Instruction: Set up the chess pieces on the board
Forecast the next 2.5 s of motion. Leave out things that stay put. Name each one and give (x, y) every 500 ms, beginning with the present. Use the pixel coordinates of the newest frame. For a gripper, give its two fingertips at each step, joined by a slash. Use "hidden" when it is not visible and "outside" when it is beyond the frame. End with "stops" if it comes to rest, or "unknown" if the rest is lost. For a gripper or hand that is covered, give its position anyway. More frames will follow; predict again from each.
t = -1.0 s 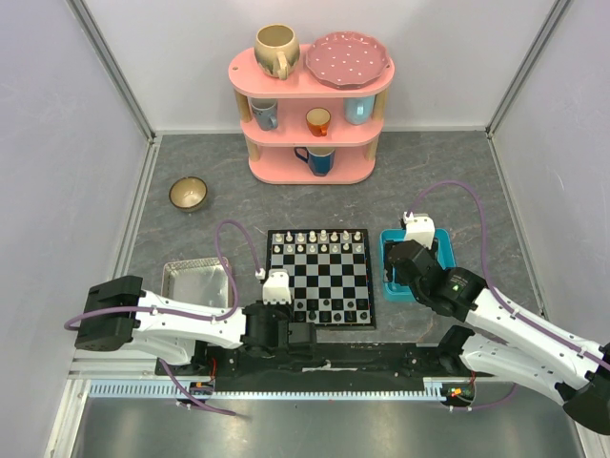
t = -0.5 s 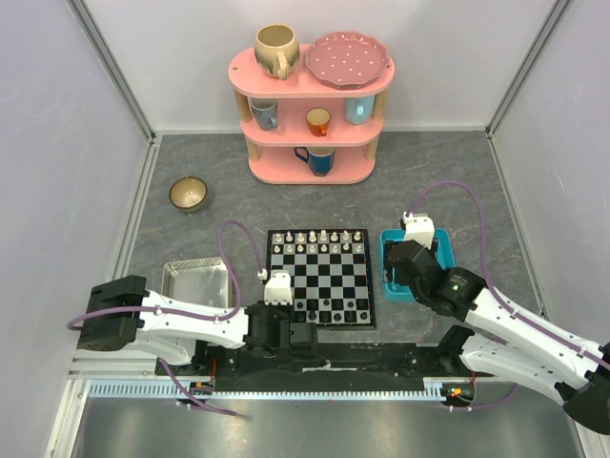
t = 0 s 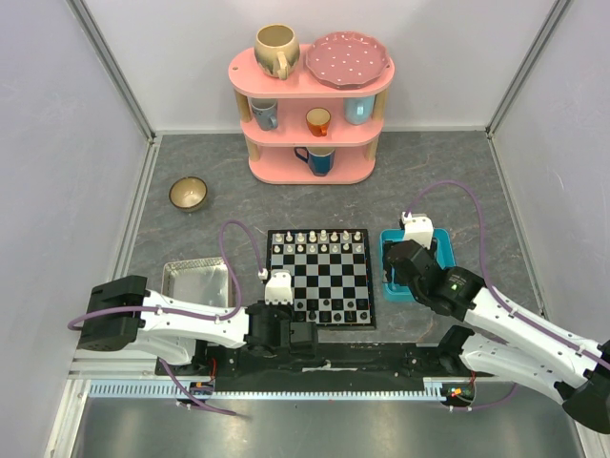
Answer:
robot's left gripper: (285, 314)/(288, 314) (284, 314)/(290, 314) (282, 313)/(291, 313) (279, 299)/(305, 299) (245, 231)/(275, 228) (183, 242)/(211, 232)
robot's right gripper: (385, 264)/(413, 263) (385, 264)/(413, 263) (385, 264)/(413, 263) (384, 264)/(414, 263) (393, 231)/(427, 235) (433, 220)/(465, 232)

